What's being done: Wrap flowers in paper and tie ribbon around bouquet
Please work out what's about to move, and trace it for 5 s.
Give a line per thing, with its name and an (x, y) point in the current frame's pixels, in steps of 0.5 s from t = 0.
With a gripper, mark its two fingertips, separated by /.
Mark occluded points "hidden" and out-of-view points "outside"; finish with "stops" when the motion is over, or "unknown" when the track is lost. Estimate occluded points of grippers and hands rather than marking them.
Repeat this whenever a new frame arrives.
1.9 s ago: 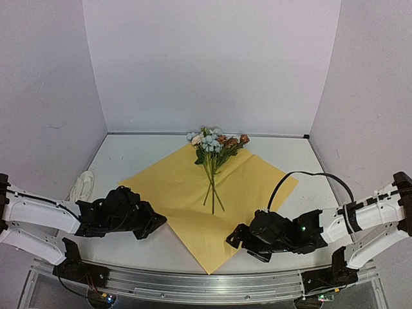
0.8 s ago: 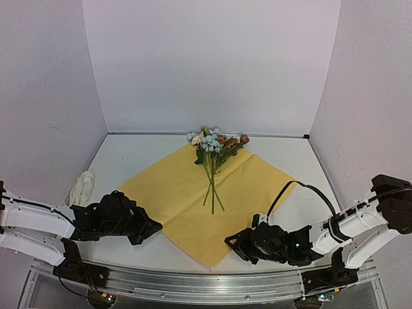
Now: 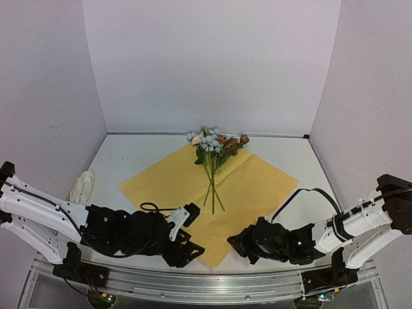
yellow and orange wrapping paper: (209, 196) (210, 196) (210, 196) (210, 196) (209, 198) (209, 201) (207, 204) (206, 206) (207, 204) (209, 202) (210, 201)
bunch of artificial flowers: (215, 157) (215, 157) (215, 157) (215, 157) (215, 159) (216, 162) (216, 166) (216, 171) stops
left gripper: (203, 252)/(204, 249) (204, 273)/(206, 270) (207, 269)/(208, 259) (210, 266)/(211, 248) (209, 262)/(209, 254) (208, 260)/(207, 256) (208, 258)/(207, 255) (207, 255)/(206, 252) (208, 224)/(207, 221) (208, 193)/(208, 190) (209, 183)/(209, 180)
right gripper: (227, 239)/(228, 241) (228, 239)/(230, 241) (228, 238)/(229, 240) (227, 238)/(229, 240) (230, 233)/(239, 248) (235, 228)/(247, 247) (244, 223)/(254, 235) (252, 217)/(259, 223) (241, 197)/(254, 202) (231, 177)/(249, 182) (220, 177)/(227, 181)

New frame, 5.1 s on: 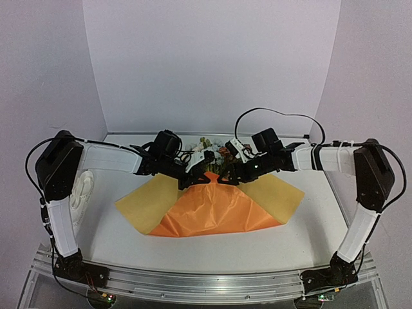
yellow and orange wrapping paper: (210, 201) (210, 200) (210, 199) (211, 196) (211, 195) (211, 195) (211, 194) (211, 194) stops
left gripper: (210, 182)/(210, 180) (211, 180)/(211, 178) (212, 174)/(208, 167) (201, 165)/(206, 160) (194, 187)/(198, 183) (188, 209)/(191, 207) (185, 218)/(188, 216) (184, 217)/(187, 215) (181, 214)/(184, 212) stops
right gripper: (218, 180)/(220, 183) (216, 176)/(218, 179) (220, 177)/(222, 180) (223, 178)/(225, 181) (222, 177)/(225, 180) (221, 176)/(224, 178) (225, 179)/(229, 182) (229, 191)/(233, 193) (227, 211)/(230, 213) (230, 217)/(233, 220) (244, 220)/(248, 223)

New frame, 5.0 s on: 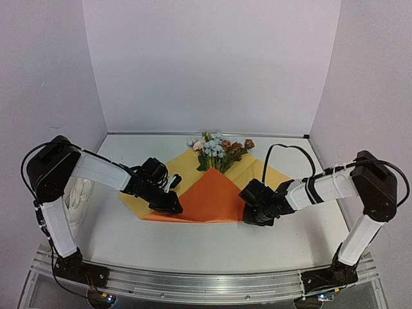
left gripper: (180, 213)/(183, 211) (179, 212)/(182, 211) (178, 212)/(181, 210) (187, 211)/(190, 209) (195, 214)/(198, 211) (191, 217)/(194, 214) (181, 221)/(184, 218) (169, 221)/(172, 218) (159, 219)/(163, 215) (171, 225)/(174, 219) (179, 231)/(182, 222)
right gripper: (243, 220)/(247, 223) (260, 218)/(263, 221) (268, 211)/(271, 214) (249, 215)/(252, 217) (242, 216)/(245, 218) stops

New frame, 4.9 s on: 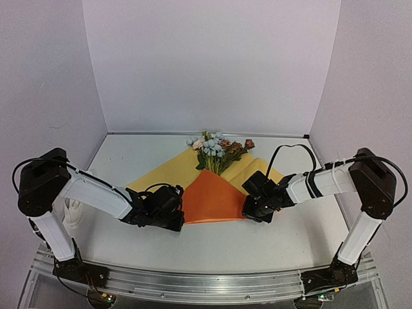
yellow and orange wrapping paper: (208, 190) (207, 190) (207, 190) (207, 190) (207, 190) (207, 190) (207, 190) (209, 190) (213, 197) (215, 199) (215, 200)
bunch of artificial flowers: (217, 162) (216, 162) (216, 162) (215, 162) (215, 162) (215, 162) (215, 162) (216, 162) (222, 168) (225, 170) (228, 170)
left gripper: (180, 230)/(183, 222) (168, 233)/(170, 223) (157, 228)/(157, 222) (142, 225)/(142, 221) (180, 208)/(183, 203) (208, 205)/(210, 201) (212, 205)/(215, 201) (214, 206)/(217, 203) (222, 215)/(224, 212) (228, 221)/(231, 218) (236, 227)/(239, 224)
right gripper: (242, 214)/(245, 218) (241, 212)/(244, 216) (241, 212)/(244, 216) (243, 212)/(246, 215) (259, 217)/(262, 221) (264, 203)/(268, 211) (266, 205)/(269, 210) (269, 212)/(270, 215) (275, 220)/(276, 223) stops

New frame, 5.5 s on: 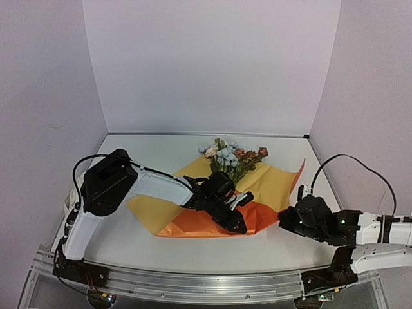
yellow and orange wrapping paper: (216, 200) (217, 203) (216, 203) (213, 201) (211, 202) (214, 204) (217, 205) (217, 205) (214, 205) (206, 204) (201, 203)
left gripper: (244, 233)/(247, 230) (251, 220)/(254, 218) (257, 214)/(260, 212) (257, 215)/(261, 212) (253, 214)/(257, 211) (233, 217)/(236, 214) (213, 220)/(216, 218) (202, 229)/(205, 227) (197, 233)/(200, 230) (197, 230)/(200, 227) (198, 221)/(202, 218)
right gripper: (278, 216)/(279, 220) (282, 219)/(283, 222) (282, 221)/(282, 224) (279, 220)/(280, 223) (273, 214)/(274, 218) (278, 214)/(279, 217) (283, 214)/(283, 217) (283, 214)/(284, 217) (270, 213)/(270, 217) (240, 213)/(241, 216) (223, 213)/(225, 216)

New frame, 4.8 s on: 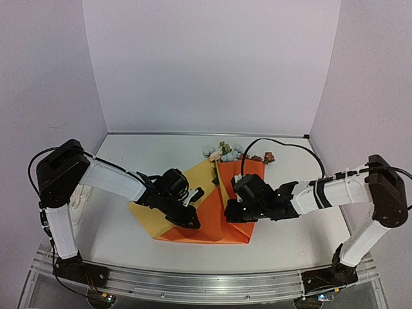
left gripper: (197, 229)/(200, 226) (200, 211)/(204, 208) (204, 192)/(208, 190) (207, 177)/(211, 175) (206, 178)/(211, 176) (205, 179)/(210, 177) (205, 180)/(210, 178) (207, 179)/(210, 176) (203, 183)/(206, 181) stops
right gripper: (225, 212)/(226, 216) (221, 213)/(223, 216) (218, 214)/(220, 217) (215, 214)/(217, 218) (215, 216)/(217, 219) (215, 217)/(217, 220) (215, 218)/(217, 221) (215, 218)/(217, 221) (218, 220)/(223, 224) (223, 225)/(229, 229) (226, 228)/(231, 232)

